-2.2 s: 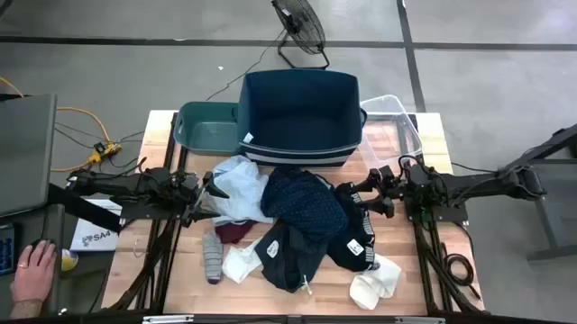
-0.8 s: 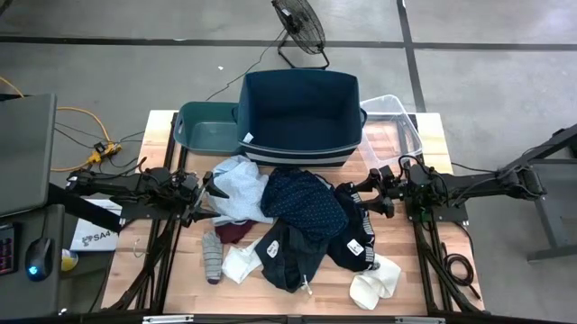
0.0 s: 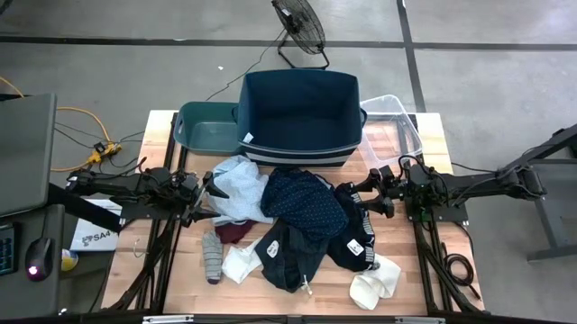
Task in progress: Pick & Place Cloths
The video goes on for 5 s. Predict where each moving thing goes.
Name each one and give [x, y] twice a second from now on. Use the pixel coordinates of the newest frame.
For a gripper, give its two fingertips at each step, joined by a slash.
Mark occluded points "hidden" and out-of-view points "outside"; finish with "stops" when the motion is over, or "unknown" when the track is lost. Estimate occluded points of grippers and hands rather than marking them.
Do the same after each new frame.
robot's left gripper: [228, 200]/[220, 217] [229, 198]/[221, 214] [226, 190]/[221, 206] [229, 181]/[230, 199] [227, 176]/[237, 193] [228, 179]/[241, 193] [228, 183]/[242, 196] [229, 187]/[240, 196] [233, 191]/[237, 194] [235, 194]/[237, 196] [239, 189]/[241, 191]

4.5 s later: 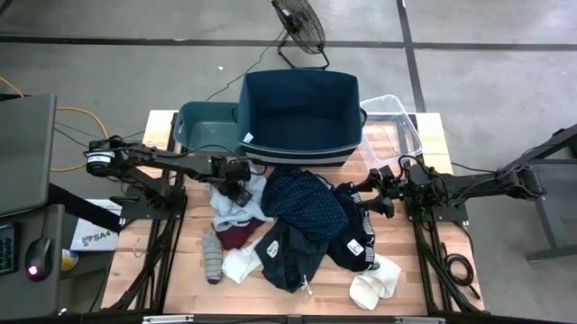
light blue shirt: [238, 195] [240, 188] [241, 181] [238, 162] [256, 147] [284, 128] [307, 111] [307, 105] [285, 100] [285, 95] [292, 90]
robot's left gripper: [235, 194]/[237, 196] [239, 189]/[241, 191] [238, 176]/[239, 179] [229, 151]/[228, 156] [245, 134]/[244, 139] [281, 102]/[282, 107] [299, 95]/[298, 99] [301, 88]/[299, 91] [270, 77]/[265, 80] [289, 66]/[287, 68] [288, 78]/[289, 80]

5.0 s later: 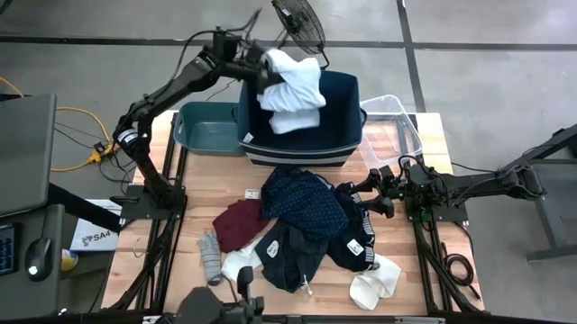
light blue shirt: [292, 90] [294, 104] [295, 118] [297, 130] stops
robot's left gripper: [288, 78]/[289, 80] [290, 98]/[291, 101] [287, 101]/[290, 112] [281, 100]/[285, 118] [279, 155]/[276, 173] [296, 182]/[290, 201] [303, 195]/[298, 212] [298, 191]/[302, 213] [292, 185]/[301, 206] [281, 180]/[296, 197] [279, 187]/[296, 199]

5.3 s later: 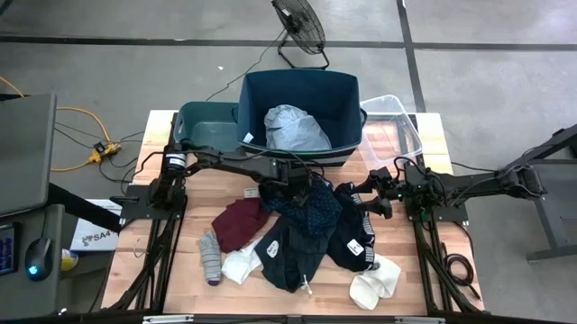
navy dotted shirt: [302, 202] [300, 204] [300, 208] [307, 204] [319, 178] [316, 155] [318, 126] [312, 100] [305, 73] [299, 57] [295, 80]
robot's left gripper: [279, 189]/[294, 200] [285, 200]/[289, 202] [291, 209]/[292, 210] [305, 189]/[306, 191] [315, 163]/[316, 164] [303, 133]/[303, 135] [299, 89]/[299, 92] [283, 35]/[285, 38] [284, 14]/[286, 16] [288, 15]/[290, 17] [289, 73]/[289, 75]

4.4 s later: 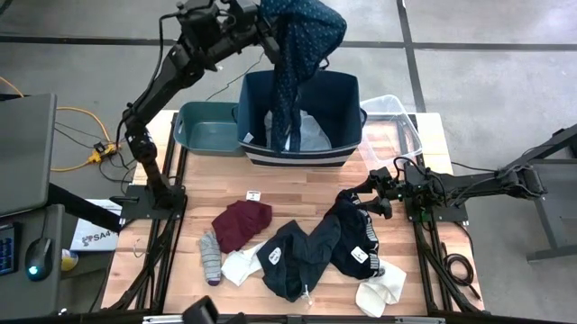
navy dotted shirt: [299, 52] [295, 75] [292, 98] [289, 119] [290, 126] stops
robot's left gripper: [287, 9]/[289, 11] [289, 63]/[290, 65] [291, 101]/[292, 103] [293, 110]/[293, 112] [288, 104]/[298, 117] [283, 95]/[294, 108] [276, 88]/[289, 100] [276, 103]/[287, 119] [279, 128]/[290, 148] [285, 161]/[294, 183] [291, 171]/[298, 194]

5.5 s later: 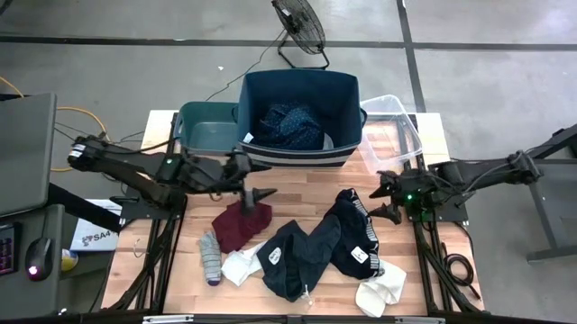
black underwear with lettered waistband: [352, 236] [352, 236] [352, 236] [352, 235] [352, 235] [355, 236] [360, 238] [369, 221] [371, 176] [385, 125] [403, 108]
robot's left gripper: [271, 168]/[276, 190] [256, 167]/[259, 187] [257, 172]/[257, 194] [254, 170]/[254, 192] [252, 169]/[254, 191] [247, 159]/[250, 181] [235, 163]/[235, 183] [222, 163]/[221, 183] [218, 165]/[216, 184] stops
robot's right gripper: [368, 215]/[369, 199] [364, 231]/[363, 212] [353, 232]/[354, 213] [351, 234]/[350, 215] [353, 230]/[351, 211] [360, 229]/[360, 222] [366, 225]/[366, 224] [378, 199]/[378, 199] [382, 164]/[383, 164] [407, 101]/[408, 101] [423, 90]/[423, 90]

